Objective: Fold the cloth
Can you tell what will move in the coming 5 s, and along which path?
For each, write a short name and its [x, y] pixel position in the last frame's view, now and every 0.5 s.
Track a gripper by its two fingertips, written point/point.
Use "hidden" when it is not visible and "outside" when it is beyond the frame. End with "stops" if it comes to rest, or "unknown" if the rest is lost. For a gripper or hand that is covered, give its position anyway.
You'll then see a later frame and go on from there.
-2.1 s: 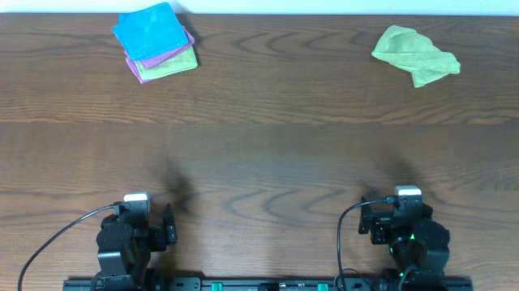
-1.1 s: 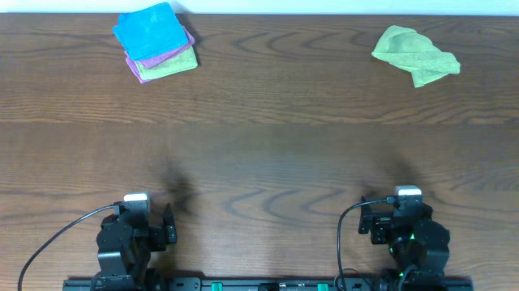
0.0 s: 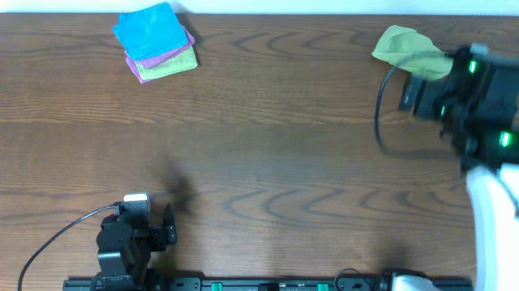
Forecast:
light green cloth: [416, 56] [416, 56] [416, 56] [416, 56] [416, 56] [415, 55] [415, 54] [405, 62] [359, 86] [268, 136] [226, 173]
robot's right gripper: [407, 79]/[456, 88] [429, 54]/[470, 69] [422, 56]/[457, 71] [410, 69]/[434, 80] [408, 72]/[425, 81] [410, 73]/[423, 80] [414, 77]/[415, 78] [409, 66]/[409, 66] [357, 63]/[357, 63] [255, 125]/[255, 125] [248, 133]/[248, 133]

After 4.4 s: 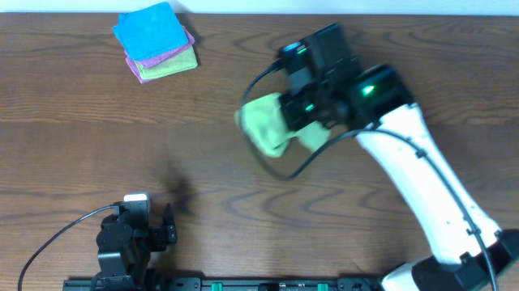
light green cloth: [281, 124] [215, 185] [270, 127] [292, 116] [292, 116] [292, 116] [292, 116] [292, 116] [292, 116] [311, 115] [329, 114]
robot's left gripper: [128, 207]/[169, 206] [128, 207]/[169, 206] [128, 207]/[169, 206] [128, 207]/[168, 206] [138, 186]/[177, 186] [165, 144]/[198, 142] [191, 149]/[211, 128] [196, 151]/[214, 128] [201, 154]/[219, 130] [224, 152]/[244, 132] [248, 154]/[269, 136]
robot's right gripper: [274, 111]/[274, 111] [238, 146]/[238, 146] [305, 61]/[306, 61] [357, 67]/[384, 70] [330, 93]/[354, 97] [327, 125]/[346, 132] [322, 140]/[339, 147] [322, 139]/[334, 145] [320, 145]/[320, 145] [355, 110]/[355, 110] [374, 105]/[374, 105]

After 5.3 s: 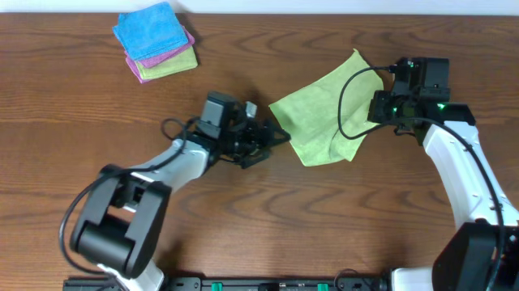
light green cloth: [329, 114] [329, 114] [329, 114] [329, 114] [329, 113] [324, 108] [319, 111] [319, 124] [321, 129] stops
robot's left gripper: [272, 154]/[292, 138] [293, 163]/[313, 147] [301, 164]/[320, 145] [305, 162]/[323, 145] [313, 155]/[315, 154] [298, 100]/[298, 100] [275, 106]/[275, 106] [265, 138]/[273, 130] [247, 144]/[263, 127] [247, 157]/[269, 144] [262, 157]/[286, 148]
robot's right gripper: [374, 105]/[374, 105] [373, 105]/[373, 105] [372, 106]/[372, 106] [372, 106]/[372, 106] [371, 107]/[371, 107] [367, 109]/[367, 109] [359, 118]/[359, 118] [358, 141]/[367, 143] [378, 153]/[396, 158] [374, 162]/[390, 170] [368, 168]/[381, 175]

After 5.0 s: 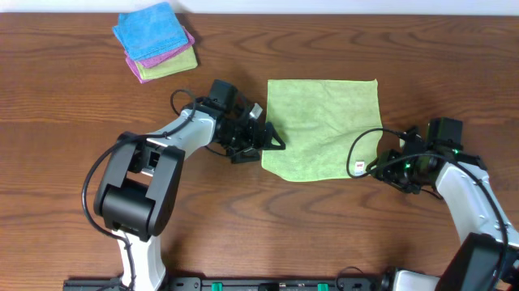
light green cloth: [321, 129] [326, 130] [322, 131] [320, 132] [319, 133] [313, 127] [303, 116] [295, 123] [293, 145] [294, 154] [294, 154]
robot's left gripper: [261, 157]/[285, 148] [285, 163]/[292, 161] [278, 158]/[278, 158] [275, 163]/[275, 163] [275, 164]/[275, 164] [276, 165]/[276, 164] [256, 130]/[256, 130] [243, 139]/[243, 138] [228, 161]/[228, 161] [234, 179]/[234, 179] [236, 202]/[248, 195]
robot's right gripper: [368, 168]/[381, 175] [368, 169]/[382, 177] [364, 177]/[380, 185] [363, 166]/[377, 174] [359, 159]/[369, 167] [360, 167]/[360, 167] [363, 132]/[363, 132] [352, 137]/[352, 137] [353, 161]/[353, 161] stops

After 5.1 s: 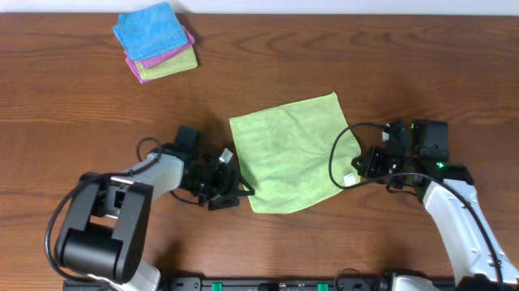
light green cloth: [294, 154] [295, 154] [296, 154] [296, 145] [293, 132] [288, 124] [287, 122] stops
robot's left gripper: [240, 202]/[255, 193] [251, 199]/[267, 189] [269, 199]/[270, 198] [259, 176]/[259, 176] [245, 142]/[246, 142] [237, 121]/[238, 120] [237, 113]/[238, 112] [234, 115]/[234, 114] [229, 116]/[234, 111] [217, 110]/[223, 101] [244, 109]/[244, 109]
robot's right gripper: [353, 162]/[353, 162] [352, 162]/[352, 162] [351, 161]/[351, 161] [352, 162]/[352, 162] [345, 133]/[345, 133] [336, 116]/[336, 116] [337, 105]/[337, 105] [336, 102]/[336, 102] [330, 100]/[341, 101] [326, 92]/[354, 97] [354, 87]/[378, 106]

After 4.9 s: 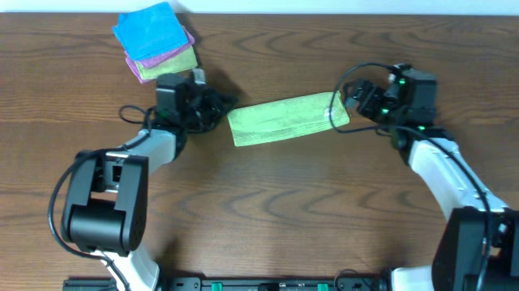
light green cloth: [287, 119] [287, 119] [285, 118] [283, 117] [276, 118] [269, 119] [263, 120] [261, 124] [257, 127] stops
robot's left gripper: [238, 102]/[238, 101] [248, 124]/[248, 123] [241, 123]/[242, 123] [240, 128]/[240, 128] [241, 130]/[242, 130] [242, 129]/[243, 129] [243, 129]/[243, 129] [244, 130]/[245, 130] [226, 117]/[226, 116] [214, 115]/[215, 115] [212, 115]/[214, 115]
robot's right gripper: [347, 86]/[373, 103] [342, 102]/[359, 122] [327, 105]/[345, 124] [316, 104]/[327, 112] [321, 103]/[321, 103] [299, 92]/[299, 92] [262, 110]/[262, 110] [259, 119]/[259, 119] [254, 128]/[254, 128] [242, 136]/[251, 132] [223, 148]/[240, 139]

